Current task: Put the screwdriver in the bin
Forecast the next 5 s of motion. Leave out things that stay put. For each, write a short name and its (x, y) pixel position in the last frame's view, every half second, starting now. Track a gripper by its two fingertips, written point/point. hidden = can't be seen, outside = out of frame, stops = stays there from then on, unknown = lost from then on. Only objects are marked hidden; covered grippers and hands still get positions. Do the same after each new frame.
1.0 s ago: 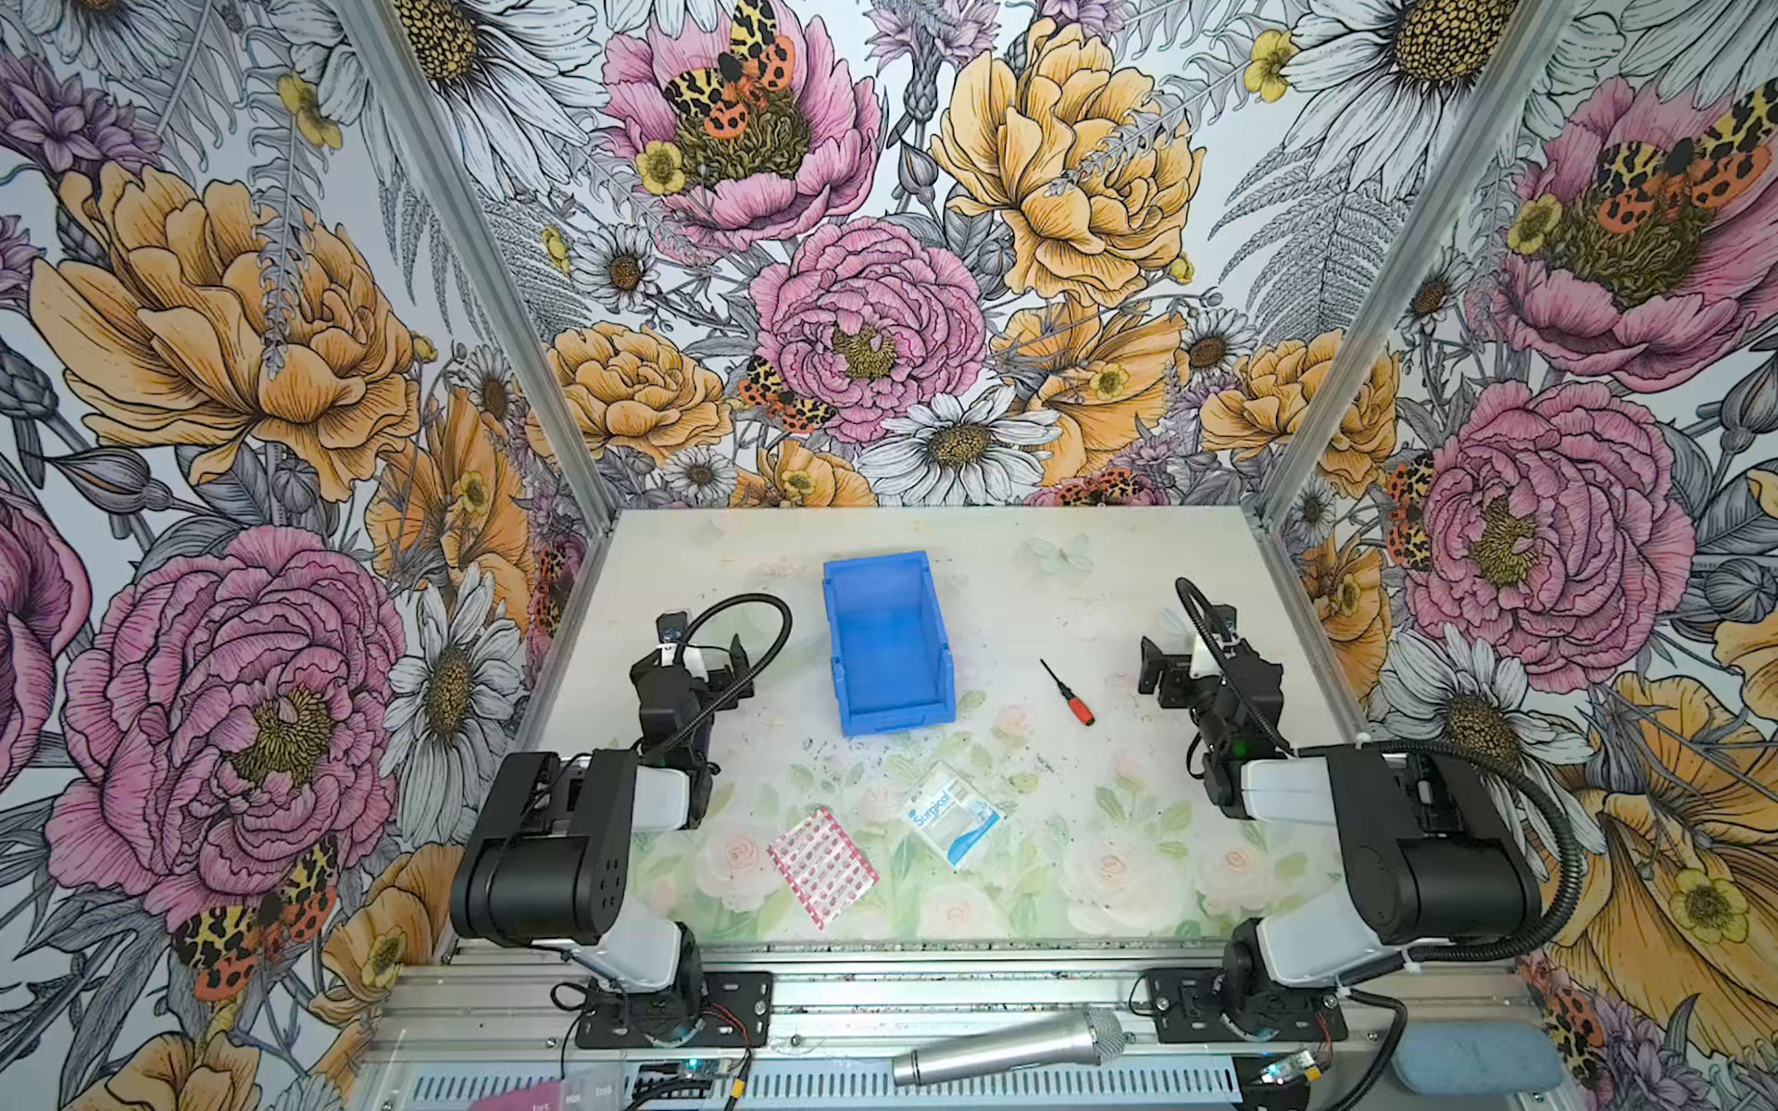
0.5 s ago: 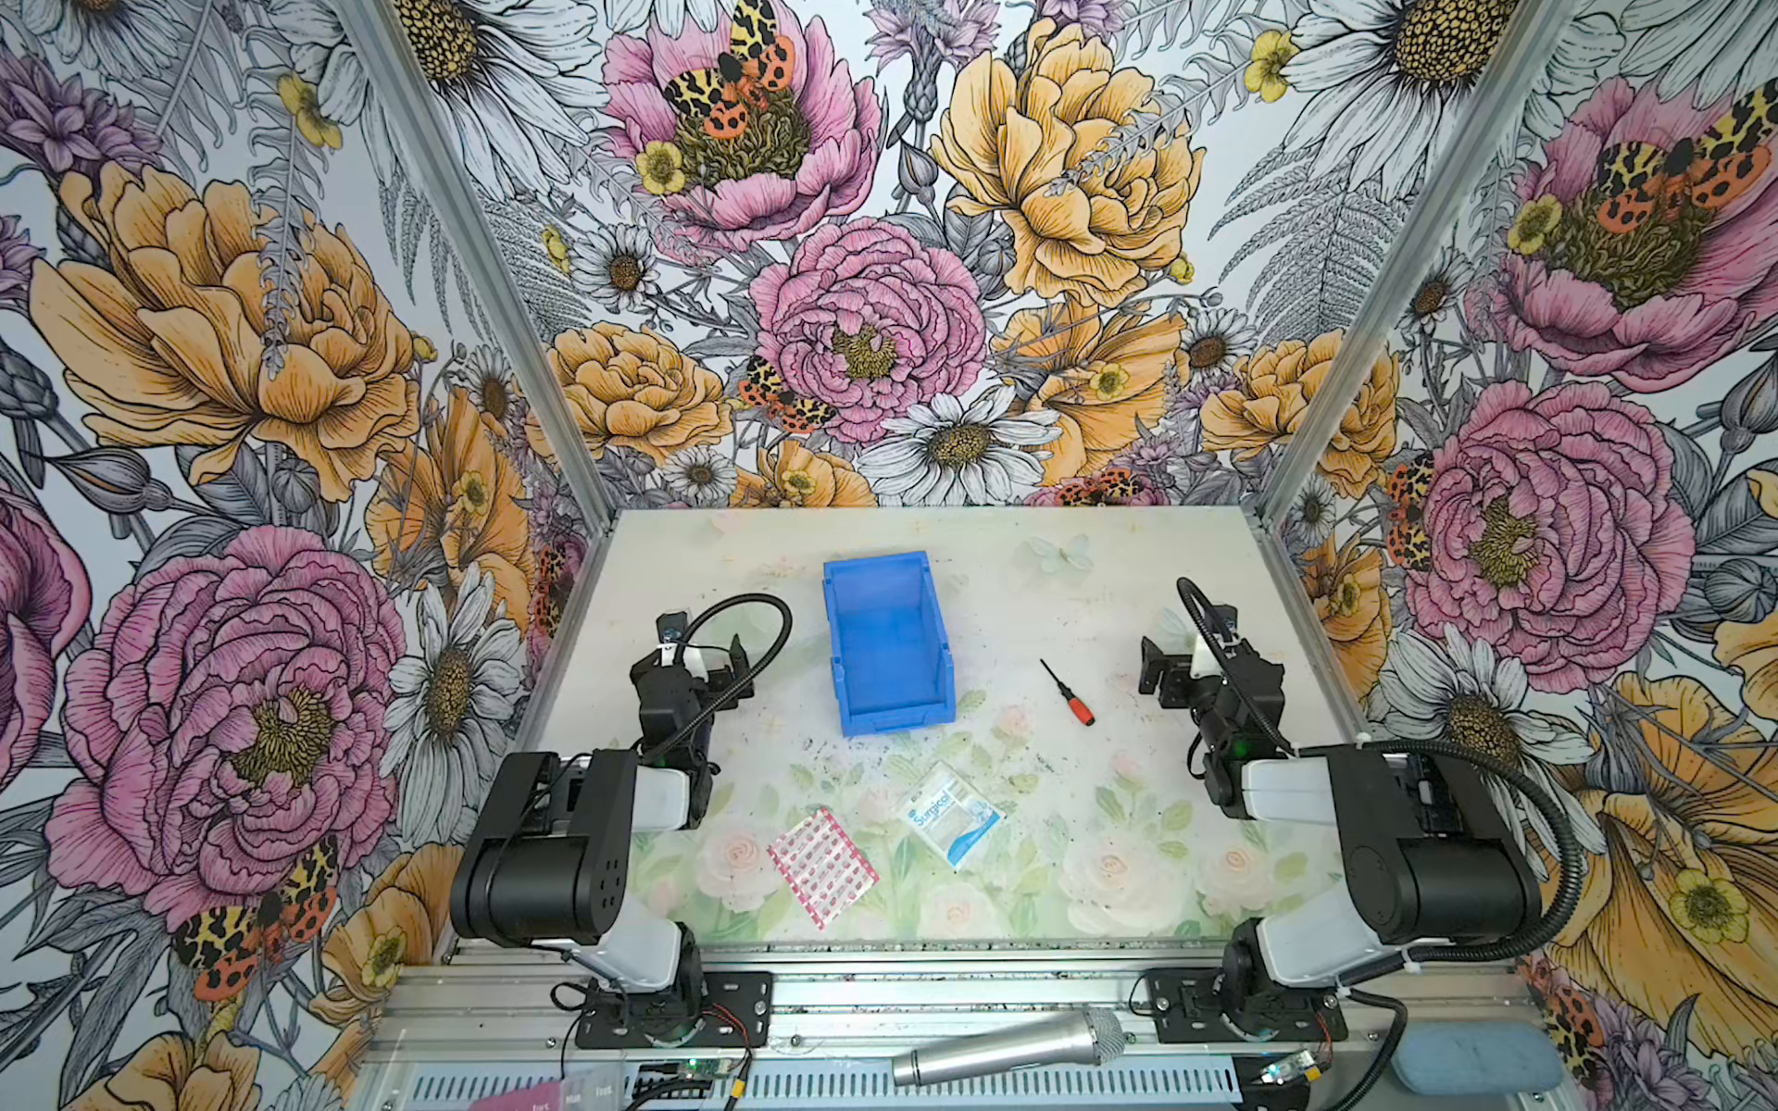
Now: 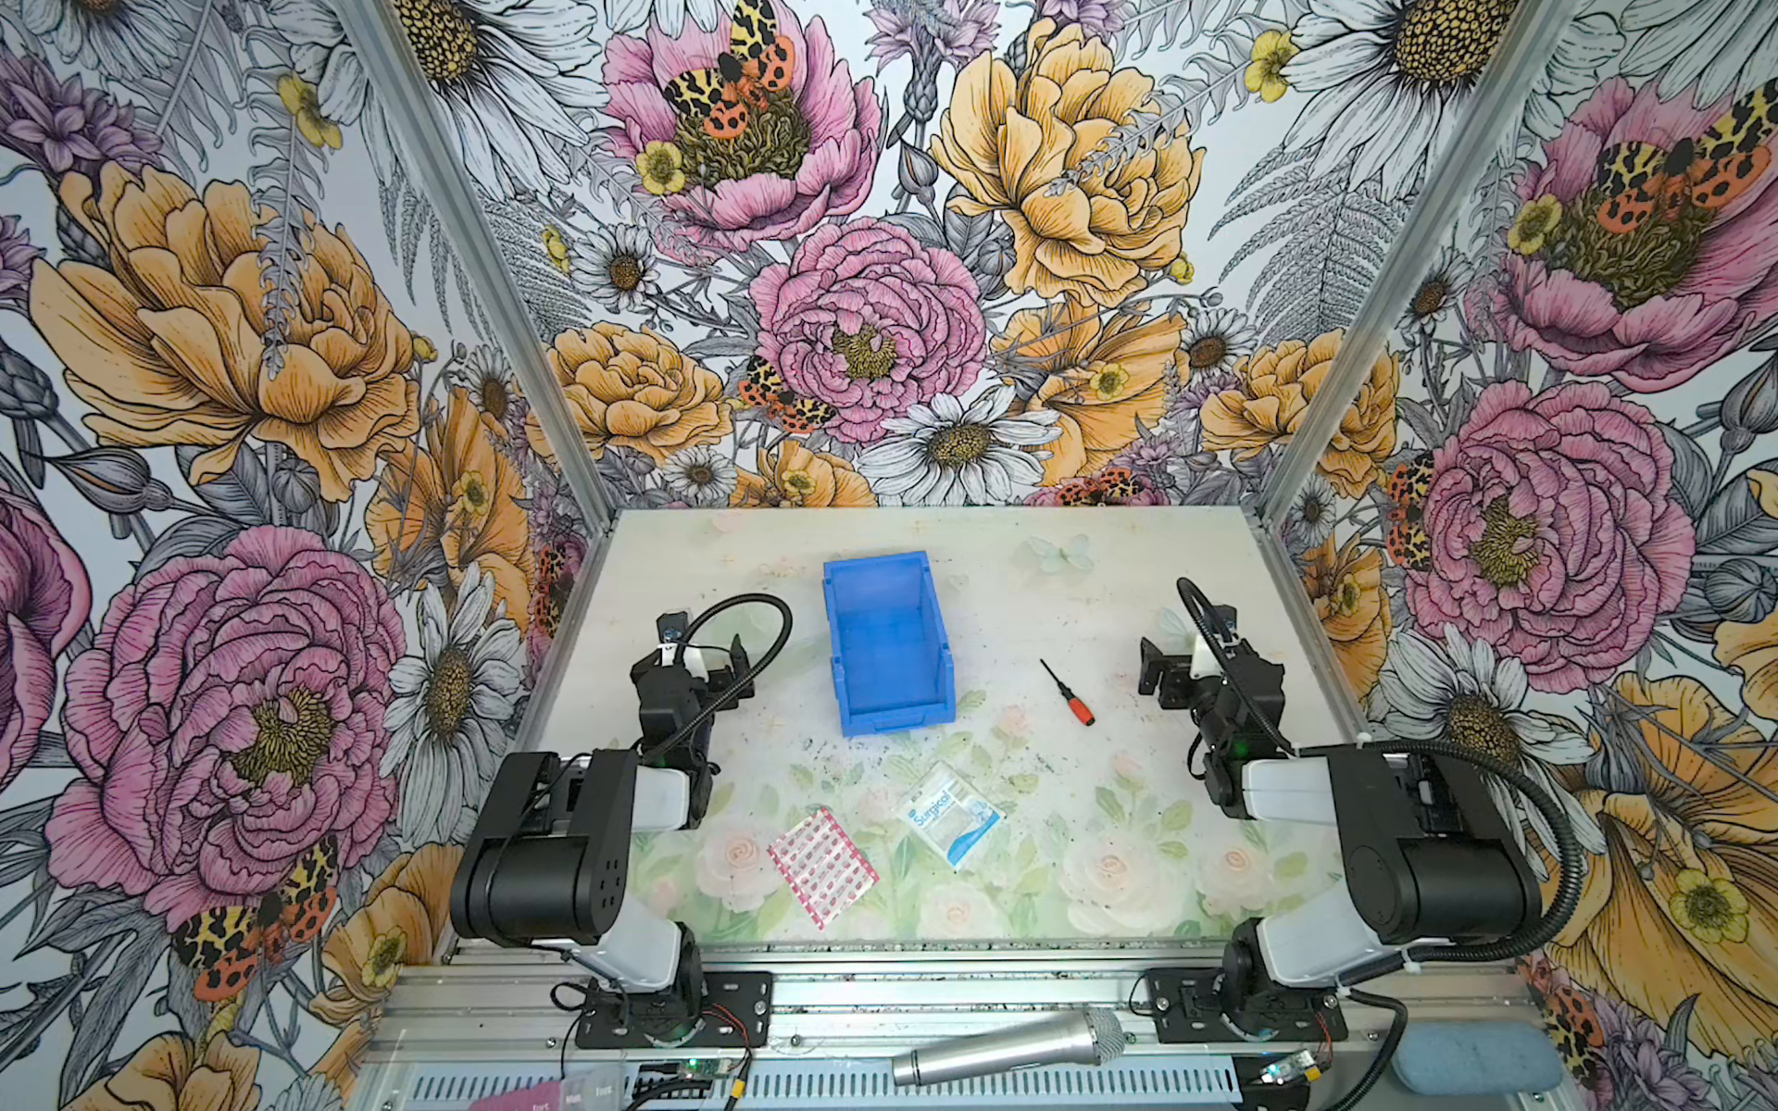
red-handled screwdriver: (1070, 694) (1070, 694) (1070, 694) (1070, 694) (1070, 694) (1070, 694) (1070, 694) (1060, 684) (1009, 652) (917, 614) (877, 625)
left gripper: (670, 636)/(739, 636) (667, 636)/(736, 636) (653, 636)/(720, 634) (696, 645)/(744, 641) (745, 659)/(776, 652) (760, 669)/(787, 661) (763, 674)/(789, 666) (764, 676)/(791, 670) (764, 680)/(789, 675) (758, 692)/(783, 686) (752, 695)/(777, 690)
right gripper: (1145, 639)/(1211, 639) (1145, 642)/(1211, 642) (1156, 616)/(1218, 621) (1115, 637)/(1145, 620) (1069, 672)/(1071, 636) (1060, 694)/(1064, 666) (1063, 704)/(1078, 687) (1057, 700)/(1071, 691) (1009, 676)/(1017, 663) (917, 639)/(925, 625) (876, 647)/(885, 633)

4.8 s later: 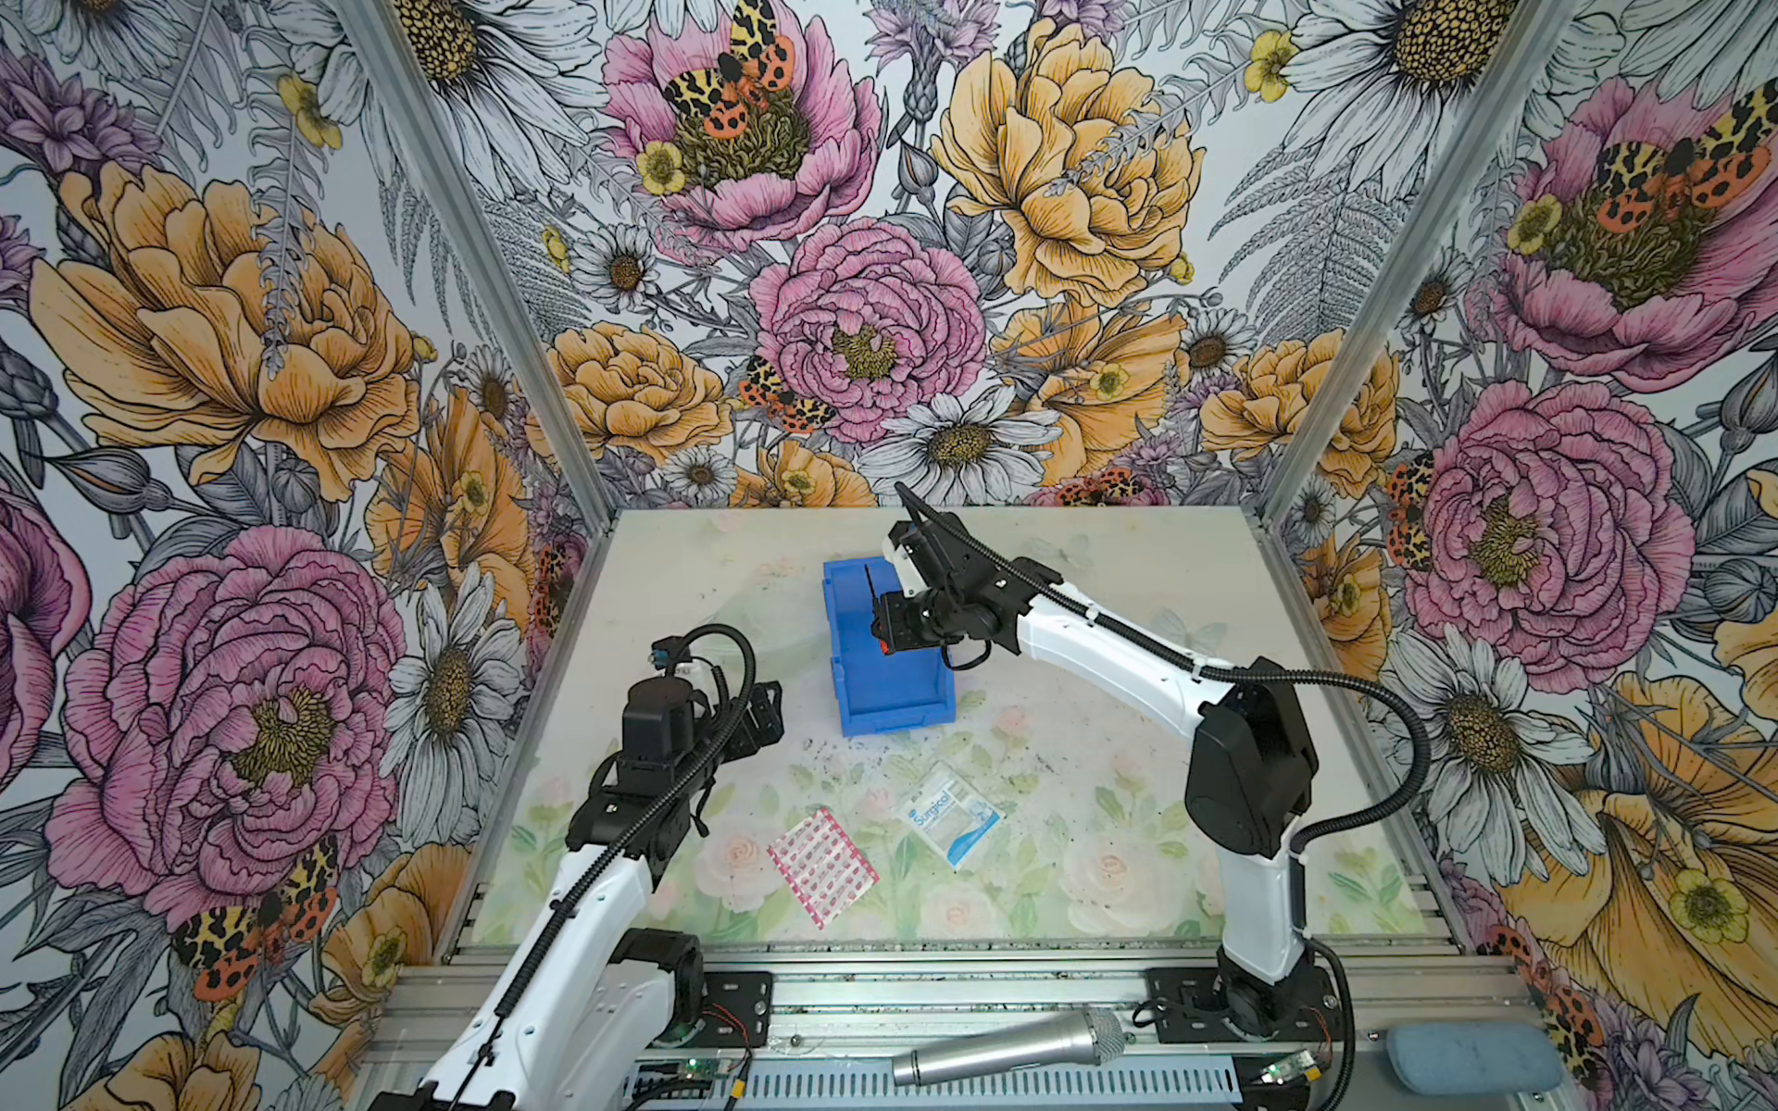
red-handled screwdriver: (878, 619) (874, 636) (870, 652) (867, 666) (860, 679) stops
left gripper: (753, 694)/(778, 689) (752, 697)/(777, 691) (750, 699)/(775, 694) (750, 700)/(775, 694) (750, 700)/(775, 694) (723, 693)/(760, 690) (712, 687)/(756, 684) (689, 686)/(742, 685) (678, 694)/(742, 693) (681, 688)/(748, 687) (691, 641)/(758, 641)
right gripper: (878, 642)/(886, 628) (873, 657)/(884, 644) (868, 672)/(881, 661) (865, 675)/(878, 656) (864, 675)/(874, 644) (862, 657)/(863, 619) (981, 690)/(981, 649) (1127, 711)/(1176, 700) (1162, 715)/(1228, 714) (1155, 695)/(1223, 695) (1139, 655)/(1206, 655)

